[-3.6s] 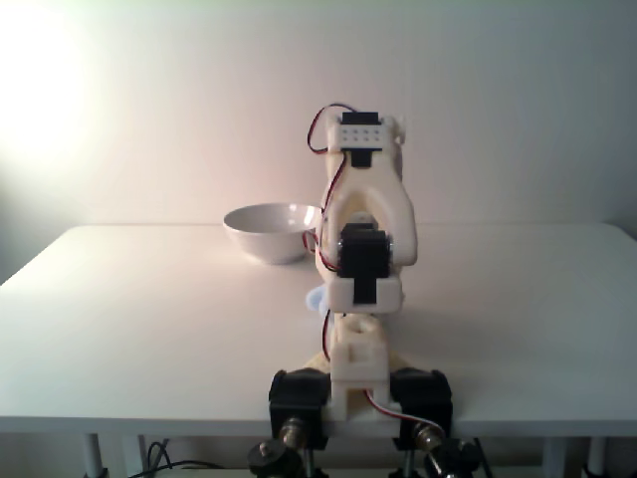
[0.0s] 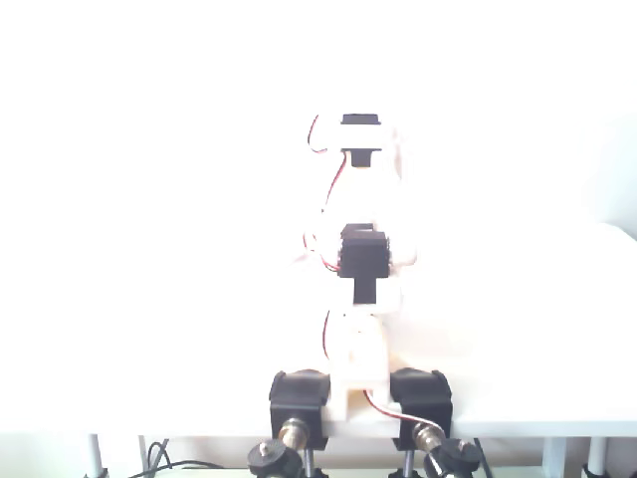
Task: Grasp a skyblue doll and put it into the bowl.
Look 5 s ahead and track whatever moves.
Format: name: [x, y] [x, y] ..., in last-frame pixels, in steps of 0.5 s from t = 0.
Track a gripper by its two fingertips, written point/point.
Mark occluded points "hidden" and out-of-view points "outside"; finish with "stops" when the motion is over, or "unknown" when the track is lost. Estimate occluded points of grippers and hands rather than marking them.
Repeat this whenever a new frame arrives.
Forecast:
sky-blue plush doll: [355, 299] [355, 299] [355, 299] [355, 299] [355, 299] [355, 299] [355, 299] [355, 299] [359, 299] [364, 300] [370, 300]
white robot gripper: [336, 289]/[360, 297] [295, 229]/[384, 290] [292, 207]/[392, 261] [299, 216]/[396, 267] [305, 226]/[399, 274] [308, 237]/[400, 291] [306, 252]/[400, 310] [307, 262]/[400, 319] [321, 275]/[397, 322] [343, 291]/[395, 320] [365, 308]/[393, 318]

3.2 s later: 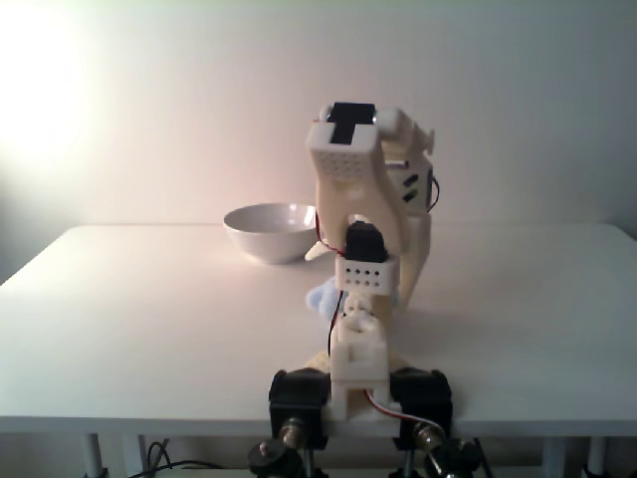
sky-blue plush doll: [355, 299] [355, 299] [361, 299] [367, 300] [372, 301] [384, 276] [394, 248] [396, 202] [385, 169] [361, 154] [334, 154]
white robot gripper: [306, 258]/[402, 313] [308, 265]/[398, 323] [330, 281]/[396, 321] [352, 298]/[394, 319] [374, 315]/[392, 318] [385, 288]/[403, 290] [395, 256]/[413, 258] [397, 208]/[415, 210] [384, 175]/[402, 177] [358, 160]/[376, 162] [328, 160]/[346, 161]

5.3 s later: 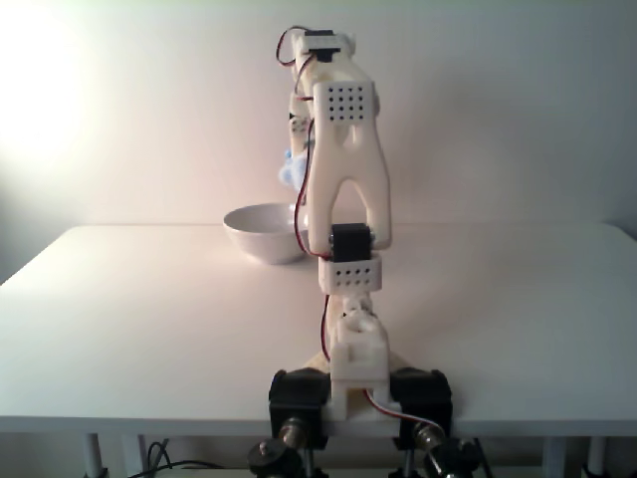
sky-blue plush doll: [313, 169] [302, 182] [280, 189] [278, 195] [276, 202] [275, 214] [274, 223] stops
white robot gripper: [304, 175]/[322, 176] [292, 188]/[311, 189] [269, 196]/[289, 197] [260, 199]/[290, 201] [250, 201]/[292, 205] [234, 190]/[295, 205] [228, 163]/[306, 188] [261, 129]/[331, 149] [301, 97]/[342, 106] [324, 78]/[340, 80] outside

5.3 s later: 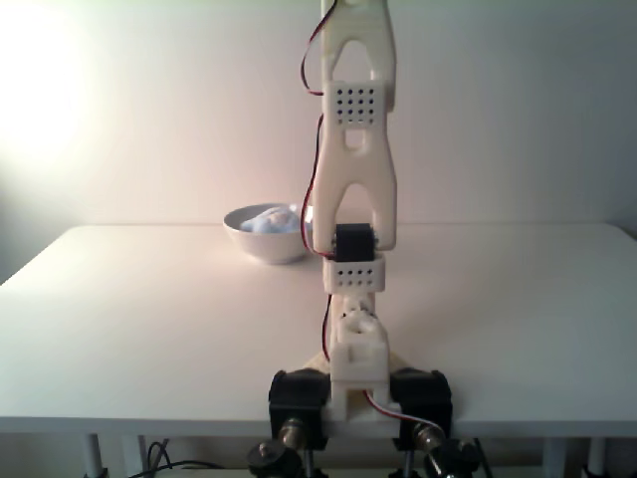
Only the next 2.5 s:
white robot gripper: outside [336, 22]/[346, 22] [339, 122]/[349, 122] [342, 223]/[352, 224] [350, 287]/[360, 288] [350, 302]/[360, 303]

